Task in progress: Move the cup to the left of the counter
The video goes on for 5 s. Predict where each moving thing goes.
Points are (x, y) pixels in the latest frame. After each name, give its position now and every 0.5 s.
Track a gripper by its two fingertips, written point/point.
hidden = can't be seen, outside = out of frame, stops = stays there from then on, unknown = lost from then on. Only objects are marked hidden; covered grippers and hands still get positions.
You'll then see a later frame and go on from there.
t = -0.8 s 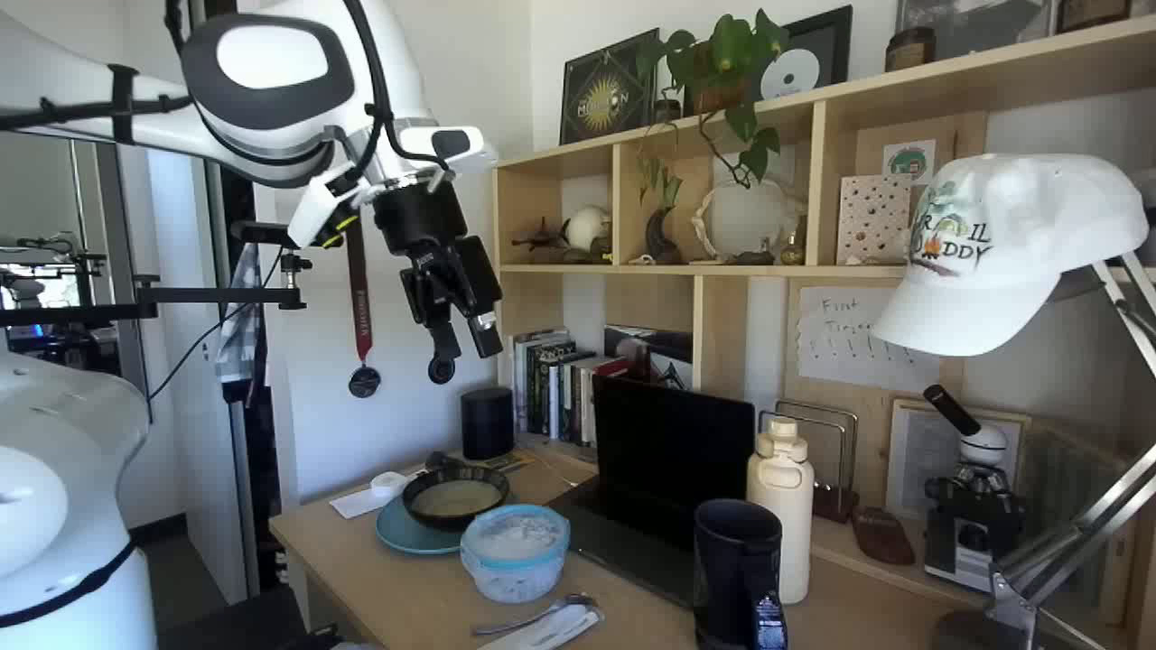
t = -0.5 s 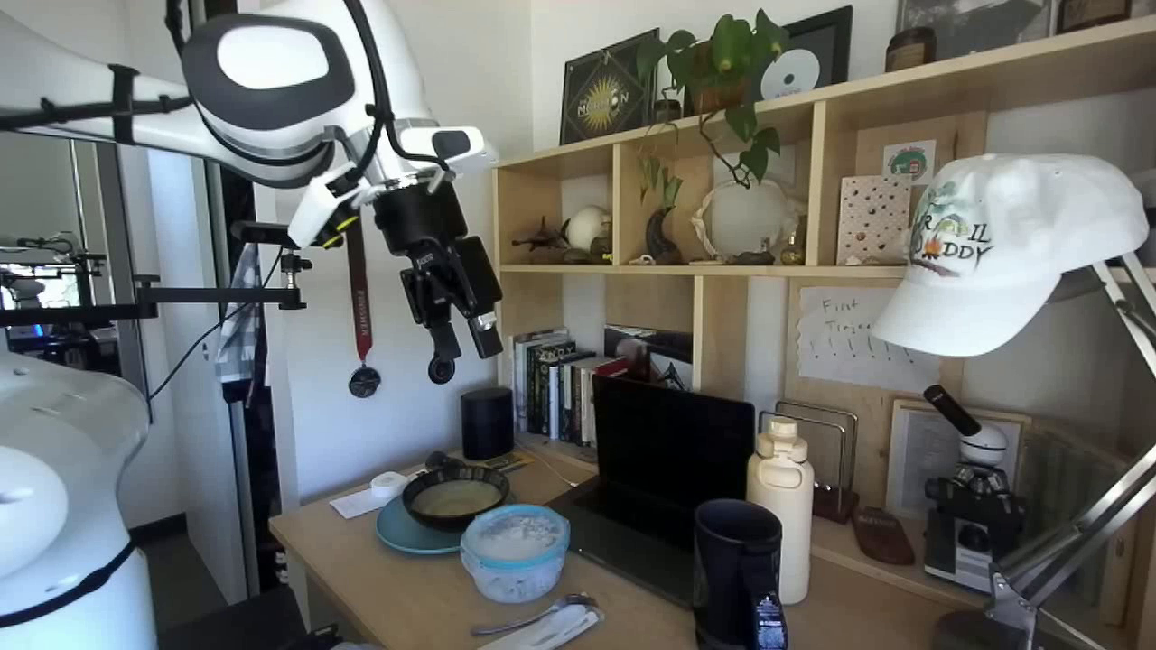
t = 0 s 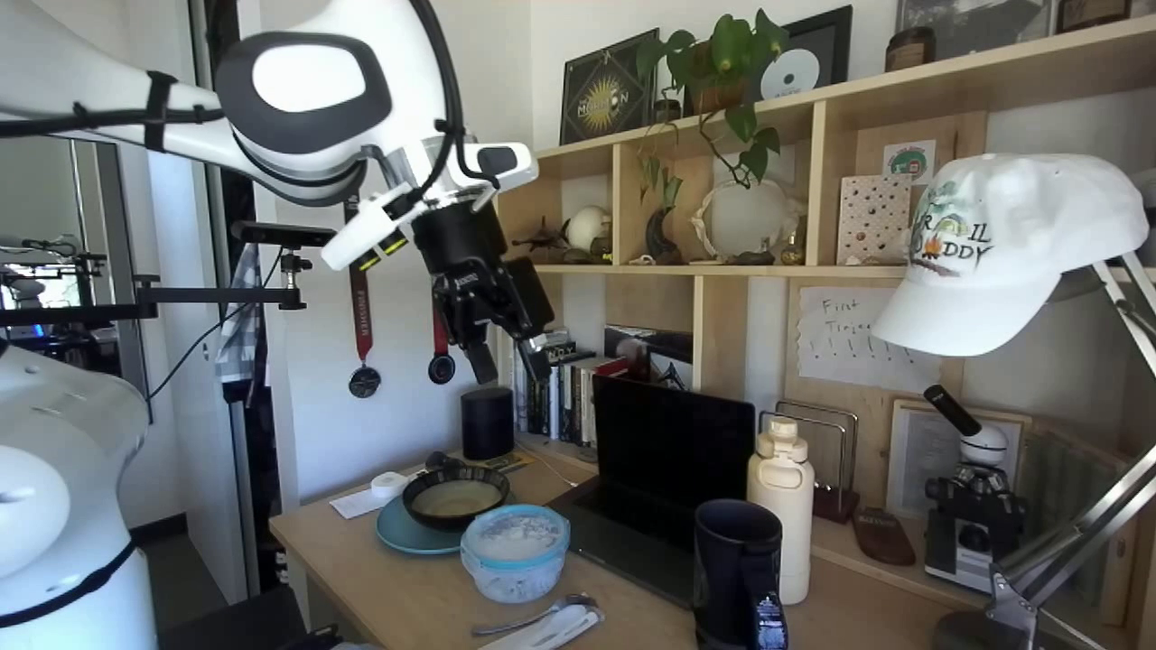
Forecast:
tall black mug: (739, 583) (739, 583) (739, 583) (739, 583) (739, 583) (739, 583) (739, 583) (739, 585) (750, 593) (743, 555) (700, 474)
gripper: (542, 374)/(492, 378) (656, 389)/(584, 399) (707, 412)/(633, 427) (718, 462)/(644, 473) (737, 480)/(664, 492) (754, 507)/(681, 517) (749, 523)/(678, 530) (737, 547)/(684, 549) (717, 554)/(706, 554) (715, 544)/(710, 544) (664, 425)/(659, 426)

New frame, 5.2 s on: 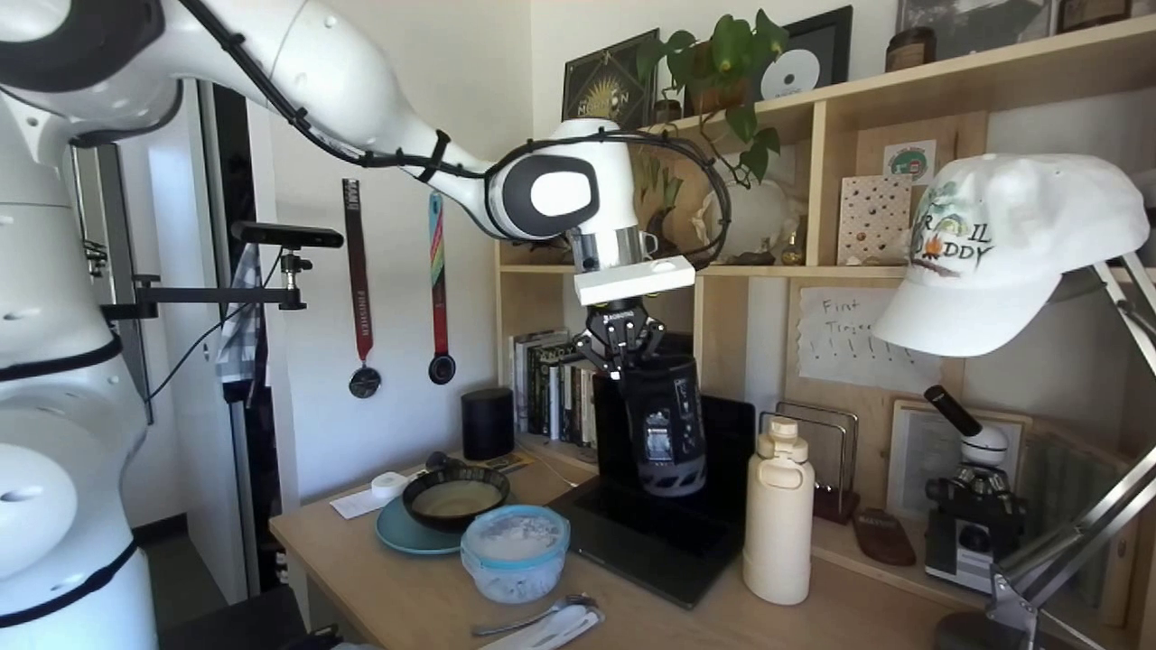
tall black mug: (665, 426) (612, 402) (583, 386) (557, 388) (540, 413) (528, 439) stops
gripper: (629, 390)/(625, 391) (581, 374)/(578, 375) (562, 365)/(559, 366) (538, 366)/(536, 367) (525, 394)/(523, 394) (514, 420)/(512, 420) (517, 426)/(512, 427) (528, 416)/(506, 424) (554, 385)/(524, 396) (597, 349)/(560, 360) (644, 336)/(594, 347)

